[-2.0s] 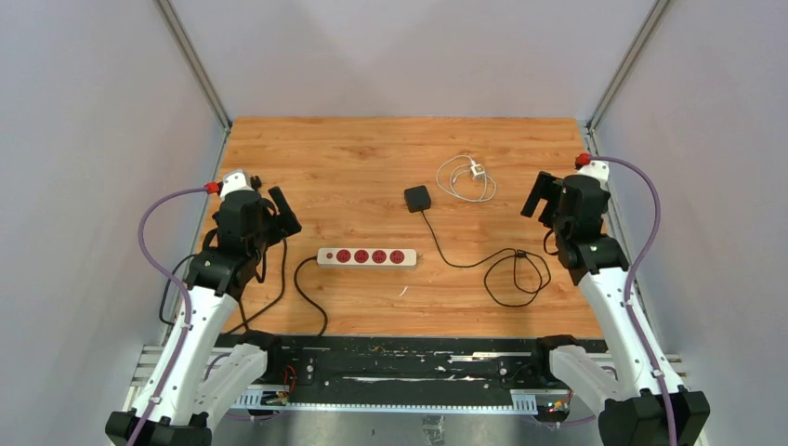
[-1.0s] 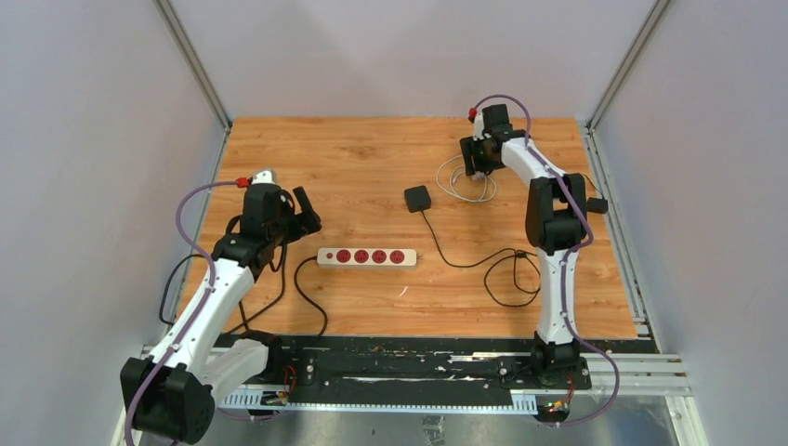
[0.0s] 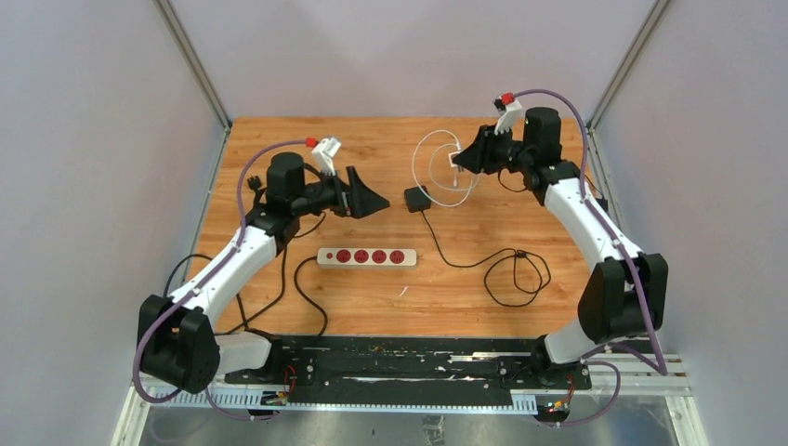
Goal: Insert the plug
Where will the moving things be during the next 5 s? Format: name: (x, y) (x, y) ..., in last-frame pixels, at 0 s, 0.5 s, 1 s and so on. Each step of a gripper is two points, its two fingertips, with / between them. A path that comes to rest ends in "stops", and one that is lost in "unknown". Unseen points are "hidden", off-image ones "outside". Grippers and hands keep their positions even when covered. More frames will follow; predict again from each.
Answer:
white charger plug with cable: (456, 160) (434, 176) (423, 178) (421, 174) (419, 175) (419, 184) (414, 181) hidden hidden hidden hidden
robot's left gripper: (370, 198)/(389, 202) (417, 186)/(428, 193) (422, 187)/(428, 193) (422, 183)/(426, 192) (423, 183)/(424, 189) (423, 190)/(424, 197) (411, 185)/(417, 193) (416, 192)/(421, 202) (416, 191)/(421, 203) (413, 190)/(420, 208) (390, 144)/(412, 171)
robot's right gripper: (455, 159)/(463, 157) (434, 178)/(438, 173) (424, 183)/(427, 177) (422, 176)/(423, 171) (419, 179)/(420, 174) (418, 185)/(427, 172) (427, 177)/(453, 171) (408, 188)/(432, 185) (407, 190)/(426, 188) (409, 193)/(421, 192) (488, 116)/(502, 118)

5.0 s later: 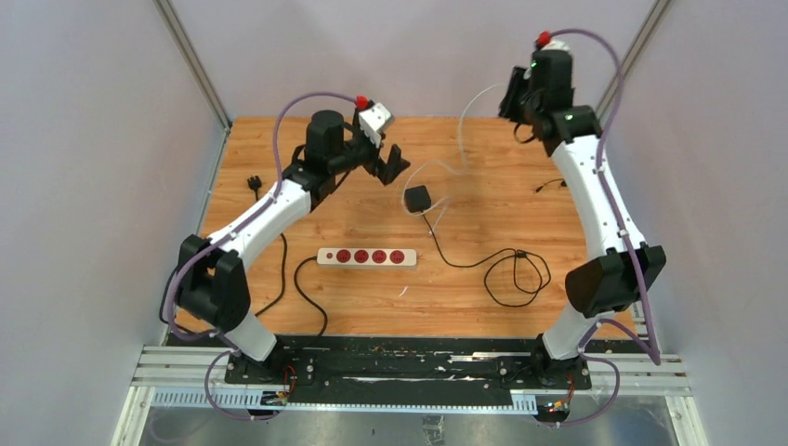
white charger plug with cable: hidden hidden hidden (416, 216) (407, 231) (399, 242) (399, 243) (399, 246) (398, 251) stops
robot's left gripper: (387, 137)/(410, 163) (355, 141)/(382, 156) (319, 203)/(351, 202) (306, 246)/(338, 238) (304, 261)/(335, 249) (304, 262)/(334, 250) (314, 260)/(331, 253) stops
robot's right gripper: (502, 106)/(516, 109) (519, 99)/(533, 99) (451, 173)/(458, 165) (413, 220)/(415, 210) (403, 239)/(401, 228) (395, 251)/(392, 241) (396, 253)/(393, 243) (396, 252)/(394, 242) (393, 257)/(391, 247) stops

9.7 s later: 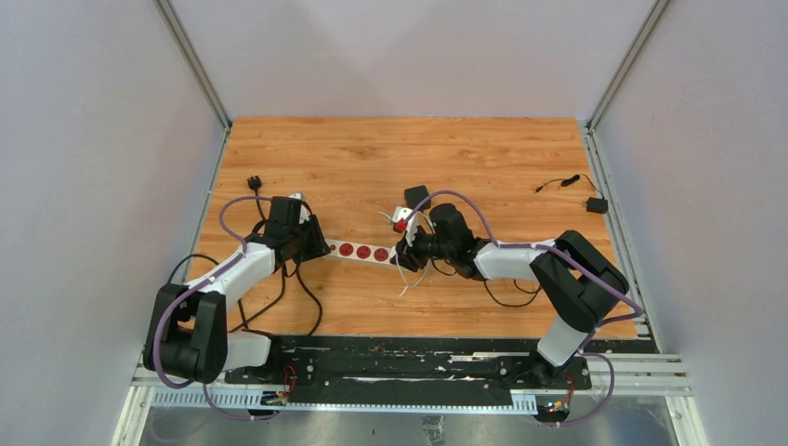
robot's left gripper: (316, 253)/(329, 249) (316, 252)/(330, 247) (312, 250)/(333, 243) (313, 229)/(338, 222) (365, 241)/(381, 237) (387, 244)/(396, 241) (390, 250)/(398, 247) stops
robot's right gripper: (393, 259)/(397, 248) (401, 263)/(411, 244) (403, 262)/(417, 234) (428, 256)/(450, 233) (419, 244)/(436, 245) (408, 245)/(419, 248) (404, 246)/(413, 249) (402, 248)/(406, 249) stops

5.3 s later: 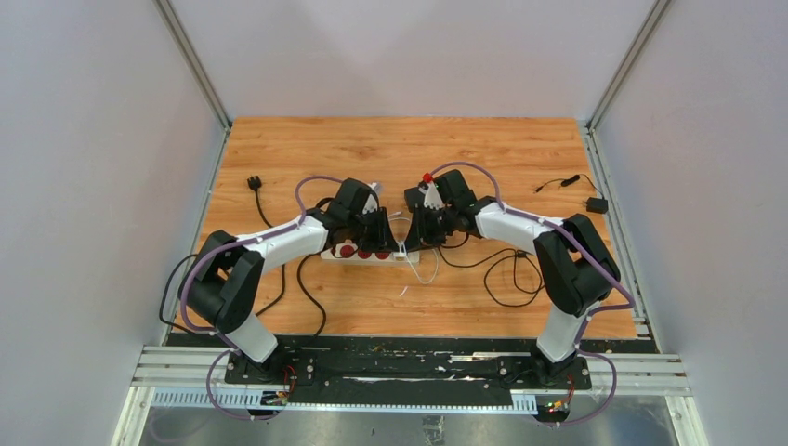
small black adapter with short cable: (597, 206) (597, 206) (597, 206) (597, 206) (597, 206) (597, 206) (595, 203) (592, 202) (574, 205) (517, 180) (446, 187)
robot's left gripper: (391, 249)/(398, 248) (363, 229)/(392, 227) (289, 209)/(328, 201) (251, 227)/(289, 209) (263, 218)/(300, 202) (271, 216)/(308, 201) (273, 216)/(310, 202) (275, 215)/(312, 201) (284, 210)/(322, 197) (340, 192)/(372, 188) (418, 178)/(436, 181)
robot's right gripper: (402, 249)/(407, 250) (402, 238)/(421, 238) (476, 210)/(507, 216) (575, 191)/(610, 208) (587, 186)/(622, 195) (583, 198)/(613, 209) (581, 199)/(606, 210) (580, 198)/(603, 208) (563, 204)/(586, 210) (507, 181)/(529, 170) (438, 196)/(451, 171)

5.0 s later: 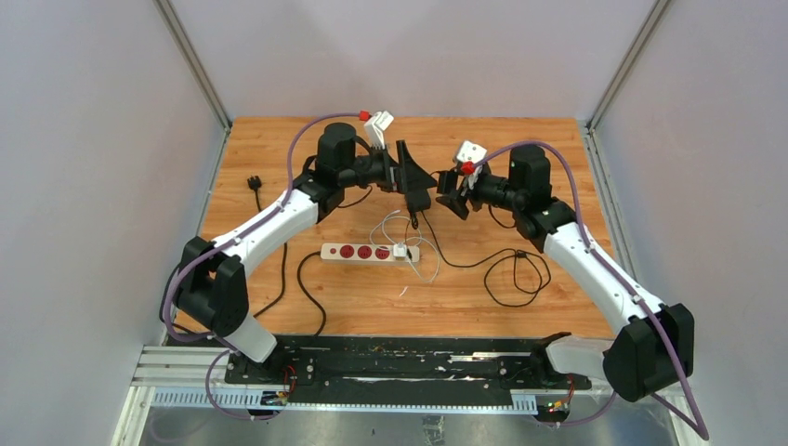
small black adapter with short cable: (445, 187) (433, 190) (427, 201) (422, 224) (419, 228) (417, 231) (415, 234) (414, 233) (411, 233) (420, 224) (501, 154)
robot's left gripper: (418, 179)/(436, 181) (425, 186)/(439, 188) (431, 190)/(434, 192) (423, 230)/(422, 237) (419, 235)/(416, 242) (418, 233)/(416, 241) (417, 233)/(415, 240) (417, 231)/(415, 239) (416, 230)/(414, 238) (412, 203)/(412, 236) (346, 169)/(377, 186)
robot's right gripper: (437, 197)/(450, 171) (421, 201)/(433, 174) (418, 203)/(432, 174) (430, 225)/(445, 192) (422, 247)/(428, 220) (417, 246)/(420, 230) (416, 244)/(418, 229) (416, 240)/(418, 226) (414, 237)/(416, 227) (421, 230)/(425, 220) (500, 151)/(511, 147)

